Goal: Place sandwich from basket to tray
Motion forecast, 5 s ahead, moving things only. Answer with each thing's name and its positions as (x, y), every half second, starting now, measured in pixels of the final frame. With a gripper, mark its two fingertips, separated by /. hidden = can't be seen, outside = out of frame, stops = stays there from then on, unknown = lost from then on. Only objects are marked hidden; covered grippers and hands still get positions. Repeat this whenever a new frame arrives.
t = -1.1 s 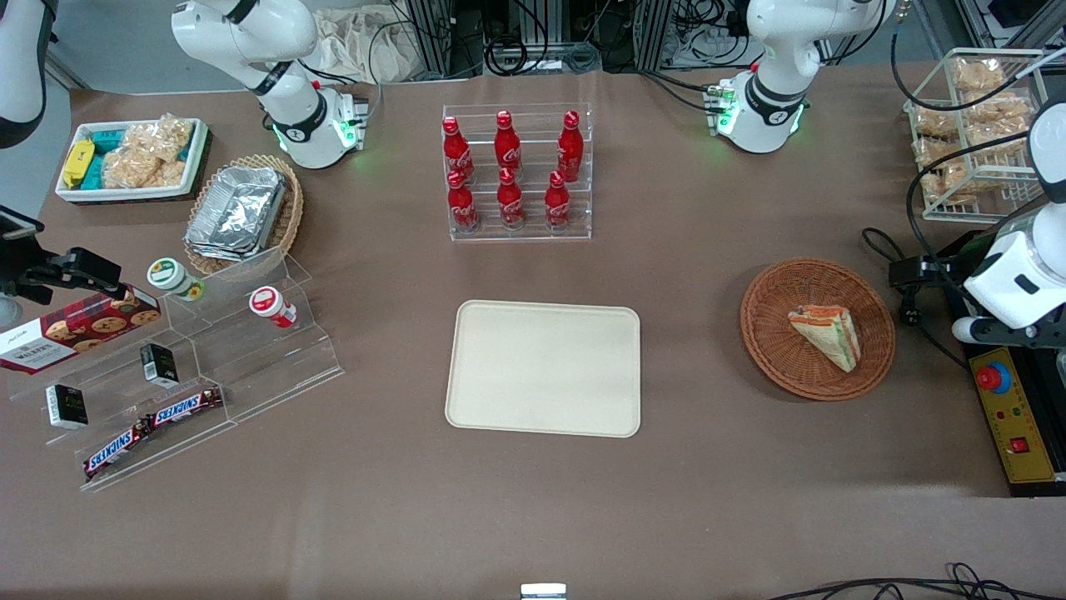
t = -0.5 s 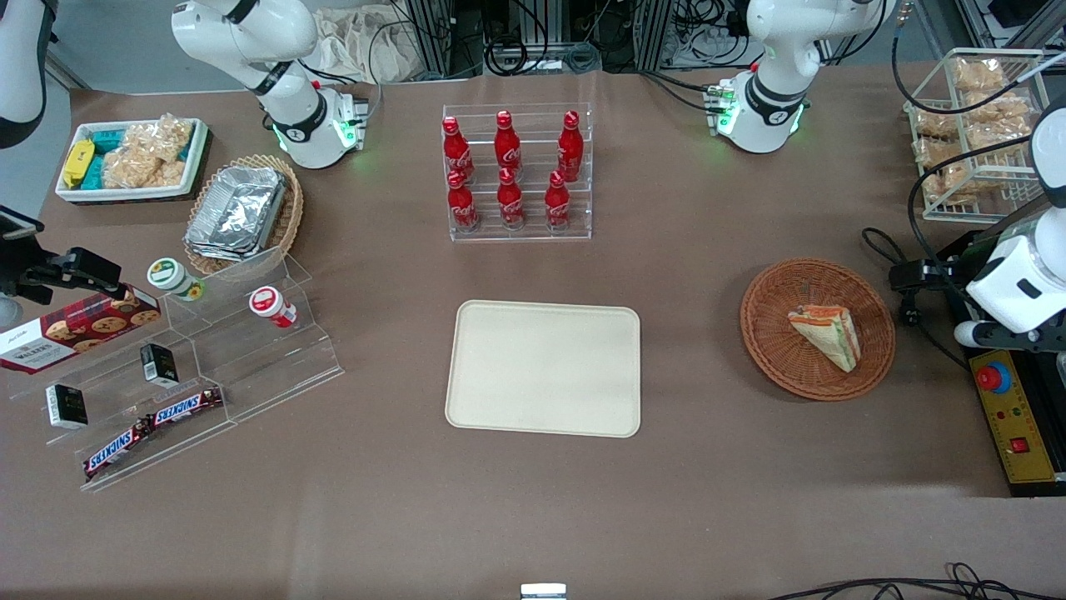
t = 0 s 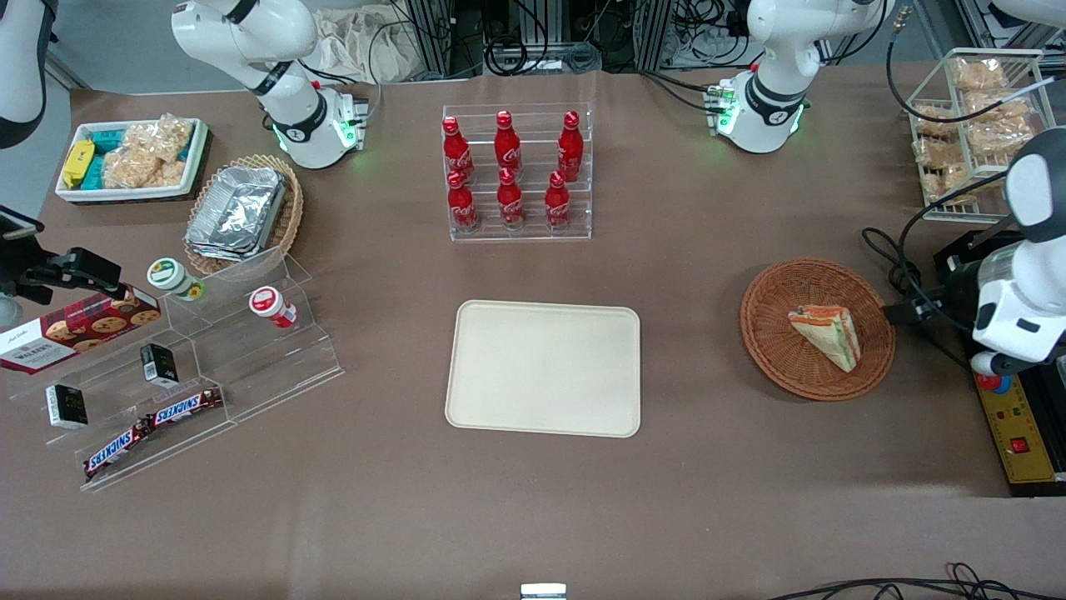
wrapped triangular sandwich: (828, 333) (828, 333) (828, 333) (829, 332) (830, 329) (832, 326) (789, 329) (708, 337) hidden hidden (606, 370)
gripper: (887, 320)/(939, 300) (850, 342)/(884, 312) (836, 344)/(864, 314) (834, 344)/(859, 311) (825, 344)/(846, 310) (836, 339)/(845, 326) (824, 329)/(831, 322) (701, 336)/(709, 332) (591, 341)/(599, 340) (599, 356)/(607, 356) (609, 378)/(645, 375)

